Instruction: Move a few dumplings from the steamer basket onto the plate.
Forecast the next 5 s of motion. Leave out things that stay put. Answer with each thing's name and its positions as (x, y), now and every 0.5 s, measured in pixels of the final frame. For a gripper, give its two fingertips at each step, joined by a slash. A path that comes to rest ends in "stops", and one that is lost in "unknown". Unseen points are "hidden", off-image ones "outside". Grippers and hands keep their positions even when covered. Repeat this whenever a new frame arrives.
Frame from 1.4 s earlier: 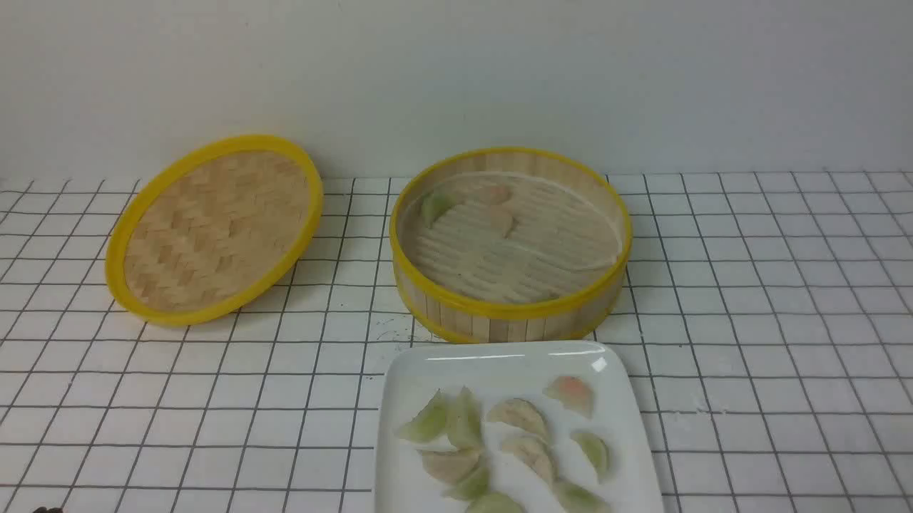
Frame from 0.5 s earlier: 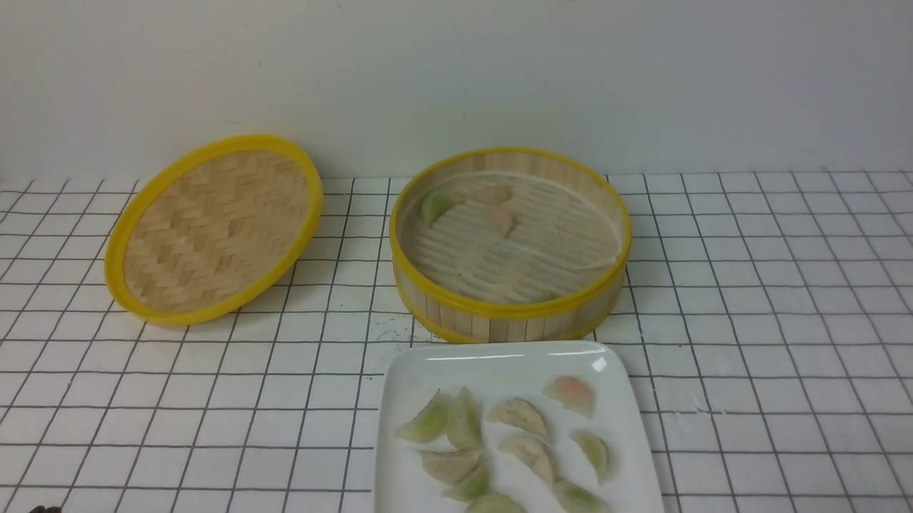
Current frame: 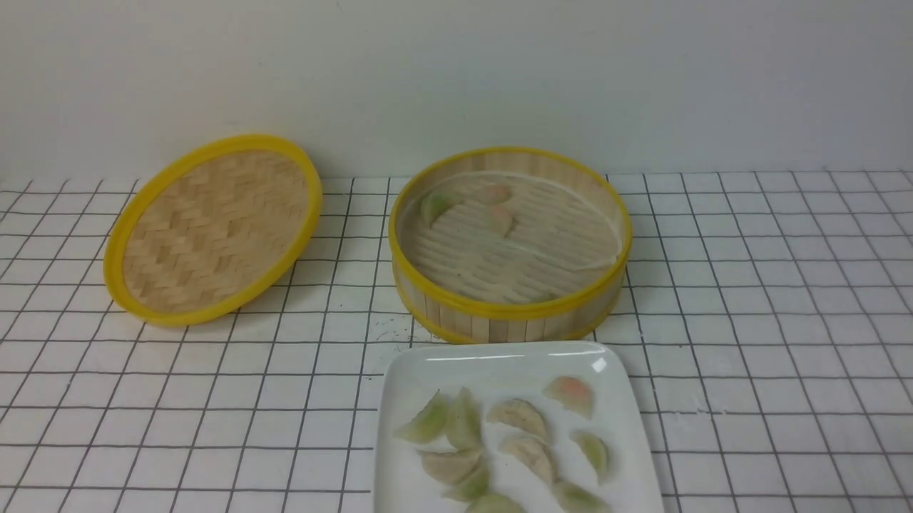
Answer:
green dumpling: (438, 207) (438, 207) (438, 207) (438, 207) (438, 207) (438, 207) (462, 177) (474, 317) (486, 424) (489, 437) (489, 437)
robot's left gripper: outside (183, 155)/(183, 155) (407, 115)/(407, 115) (442, 165)/(447, 168) (432, 194)/(455, 208) (428, 198)/(439, 204) (448, 160)/(454, 162) (456, 290)/(464, 294) (473, 392)/(496, 406) (478, 193)/(519, 203) (464, 216)/(498, 231)

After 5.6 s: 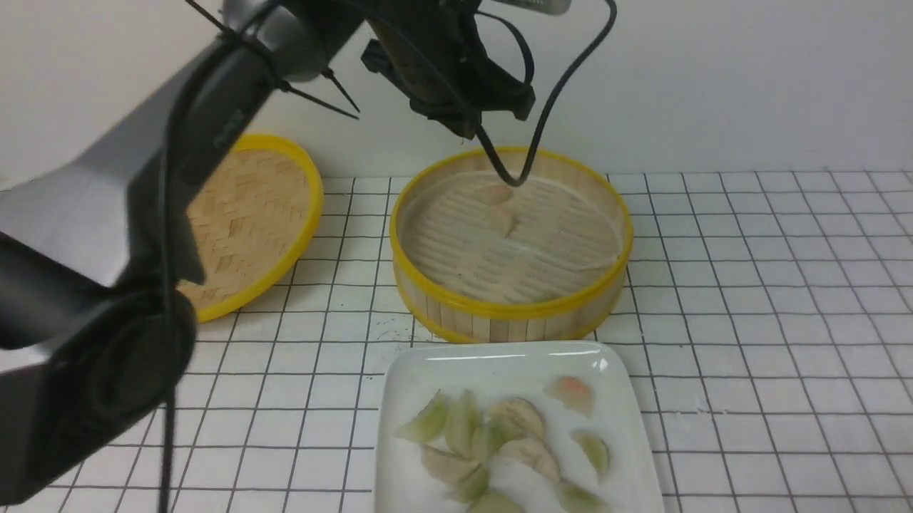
pale pink dumpling: (499, 221) (499, 221) (499, 221) (499, 221) (499, 221) (499, 221) (499, 221) (506, 196) (566, 291) (554, 382) (548, 399)
robot's left gripper: (467, 128)/(467, 128) (322, 286)/(322, 286) (226, 426)/(226, 426) (229, 434)/(229, 434) (92, 450)/(92, 450) outside outside outside outside outside outside
robot's right gripper: outside outside outside (864, 200)/(865, 200) (571, 113)/(572, 113) (507, 177)/(513, 178) (486, 200)/(514, 195) (496, 209)/(509, 205) (561, 246)/(578, 241) (540, 347)/(578, 334) (552, 157)/(594, 138)

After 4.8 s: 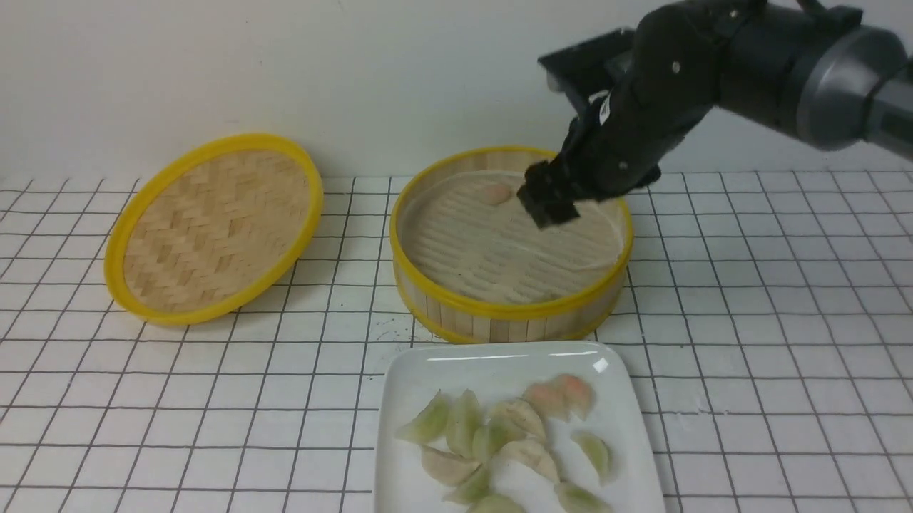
pale pink dumpling: (492, 192) (492, 192) hidden hidden hidden (569, 127) hidden (534, 483) stops
robot's left gripper: outside outside outside outside outside outside outside outside (4, 303)/(4, 303) (143, 222)/(143, 222) (80, 241)/(80, 241)
robot's right gripper: (545, 209)/(595, 188) (512, 179)/(543, 160) (493, 199)/(516, 175) (482, 205)/(503, 179) (501, 196)/(516, 181) (516, 84)/(541, 79) (563, 413)/(592, 400) (514, 481)/(563, 454) (727, 321)/(736, 317) outside outside

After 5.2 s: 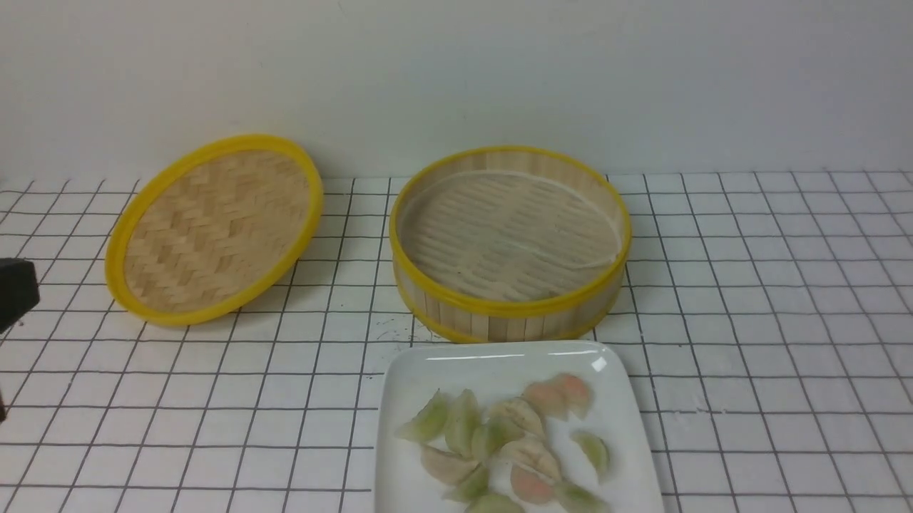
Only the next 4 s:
robot's left gripper: (20, 281)/(20, 281) outside outside outside stops

